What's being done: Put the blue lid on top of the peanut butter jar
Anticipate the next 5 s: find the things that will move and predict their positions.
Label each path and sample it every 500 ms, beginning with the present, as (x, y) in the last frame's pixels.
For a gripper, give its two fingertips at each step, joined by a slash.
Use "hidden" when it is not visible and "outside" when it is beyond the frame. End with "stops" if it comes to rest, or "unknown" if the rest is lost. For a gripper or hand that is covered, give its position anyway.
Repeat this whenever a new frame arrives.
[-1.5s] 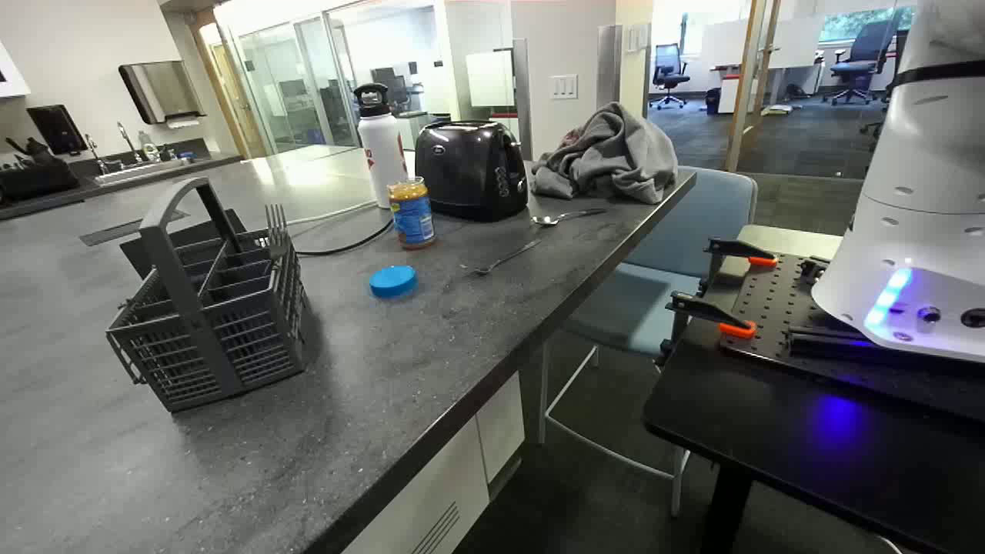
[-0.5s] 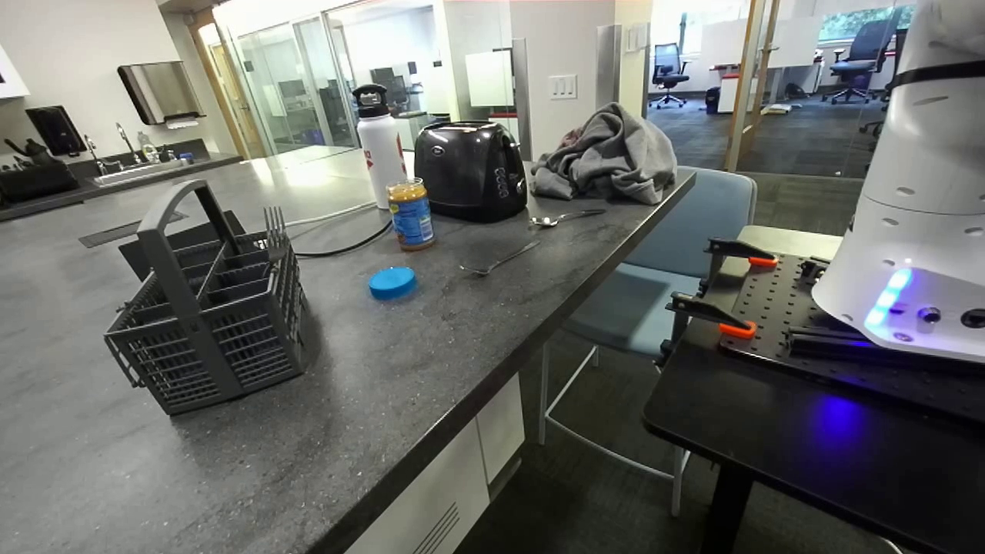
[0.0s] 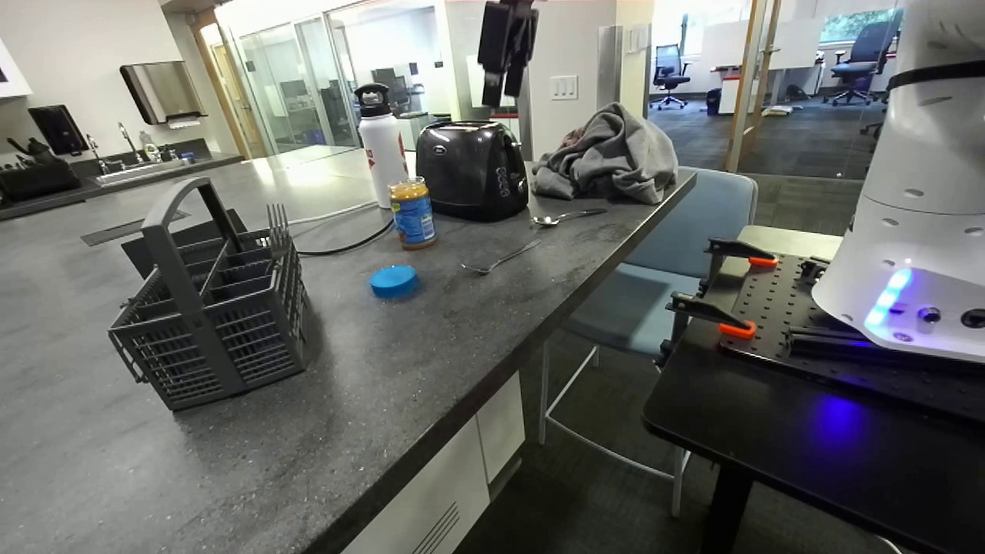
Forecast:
blue lid: (394, 280) (394, 280) (394, 280) (394, 280) (394, 280) (394, 280) (394, 280) (394, 280) (391, 256) (387, 219) (383, 183)
gripper: (508, 98)/(490, 108) (485, 172)/(466, 192) (467, 178)/(442, 196) (441, 200)/(411, 219) (429, 235)/(398, 261) (424, 249)/(390, 275) (419, 256)/(385, 282) (414, 261)/(380, 288) (407, 266)/(379, 288) (386, 235)/(357, 257) (397, 170)/(369, 192)

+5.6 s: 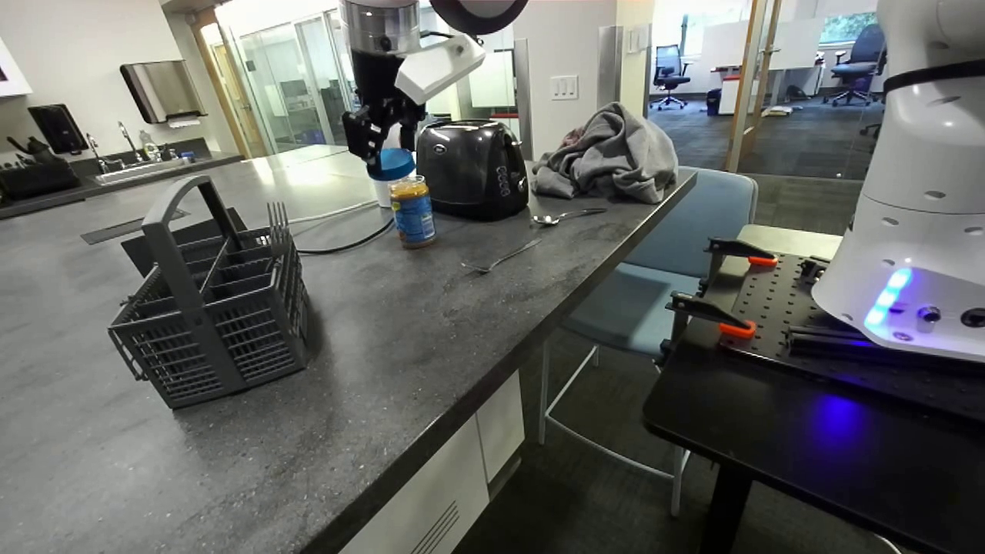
blue lid: (391, 163) (394, 156) (397, 149) (396, 150) (396, 152) (394, 152) (391, 152) (401, 158) (412, 166) stops
gripper: (405, 150)/(377, 172) (417, 130)/(389, 149) (415, 133)/(388, 152) (408, 142)/(381, 161) (408, 142)/(382, 161) (408, 142)/(382, 161) (406, 143)/(379, 161) (414, 144)/(387, 160) (430, 154)/(404, 170) (432, 163)/(406, 178) (426, 164)/(400, 177)

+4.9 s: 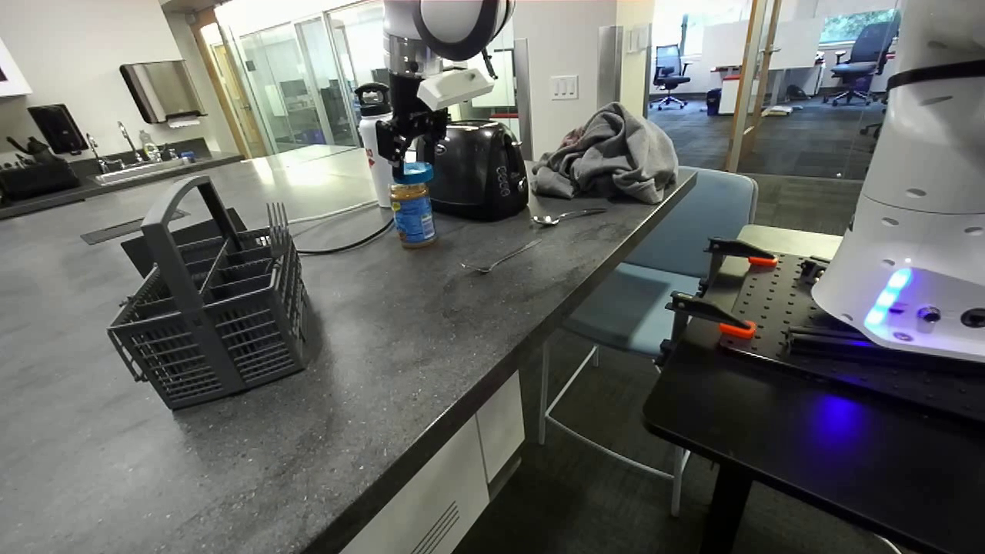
gripper: (427, 164)/(400, 177) (423, 162)/(396, 174) (425, 164)/(397, 177) (421, 164)/(394, 176) (420, 167)/(393, 180) (420, 168)/(394, 181) (417, 164)/(391, 178) (421, 170)/(395, 184) (425, 162)/(394, 181) (427, 137)/(394, 158) (431, 110)/(395, 129)

